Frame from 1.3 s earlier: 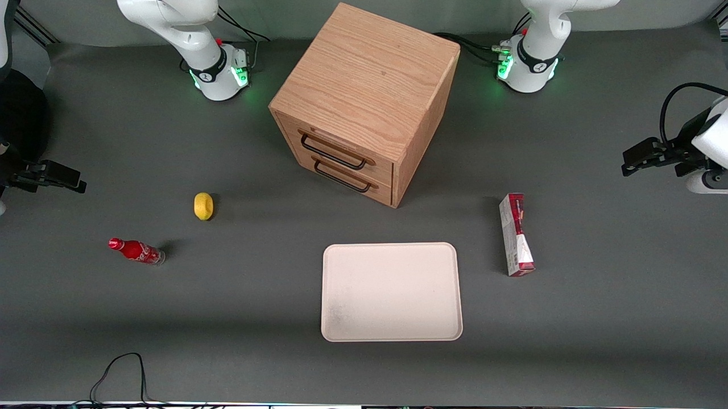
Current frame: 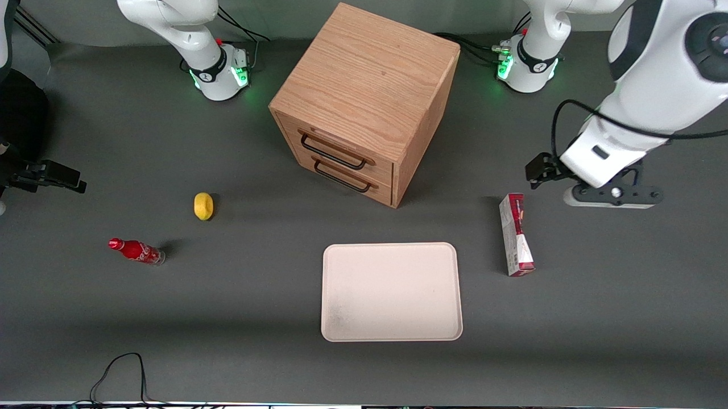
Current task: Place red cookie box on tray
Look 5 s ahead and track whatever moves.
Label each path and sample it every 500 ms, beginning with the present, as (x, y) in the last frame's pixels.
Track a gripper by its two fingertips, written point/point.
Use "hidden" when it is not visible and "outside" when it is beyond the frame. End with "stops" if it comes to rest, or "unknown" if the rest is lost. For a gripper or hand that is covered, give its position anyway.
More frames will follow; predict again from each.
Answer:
red cookie box: (516, 235) (516, 235) (516, 235) (516, 235) (516, 235) (518, 234) (538, 223) (566, 206) (577, 200) (513, 229) (469, 250)
gripper: (534, 185)/(580, 187) (539, 208)/(582, 207) (518, 233)/(554, 232) (504, 239)/(537, 239) (506, 236)/(529, 235) (516, 235)/(517, 235) (526, 232)/(526, 232) (577, 201)/(578, 201) (586, 198)/(587, 198) (503, 236)/(504, 236) (472, 250)/(473, 250)

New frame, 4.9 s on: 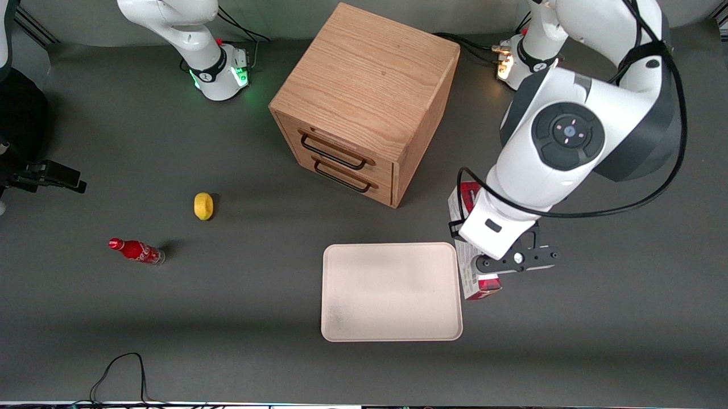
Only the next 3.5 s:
red cookie box: (474, 241) (455, 272) (449, 283) stops
gripper: (473, 242)/(474, 242) (456, 274)/(457, 274) (449, 285)/(450, 285) (445, 288)/(448, 288) (434, 291)/(463, 288) (452, 252)/(494, 245) (501, 206)/(549, 199) (598, 186)/(646, 183)

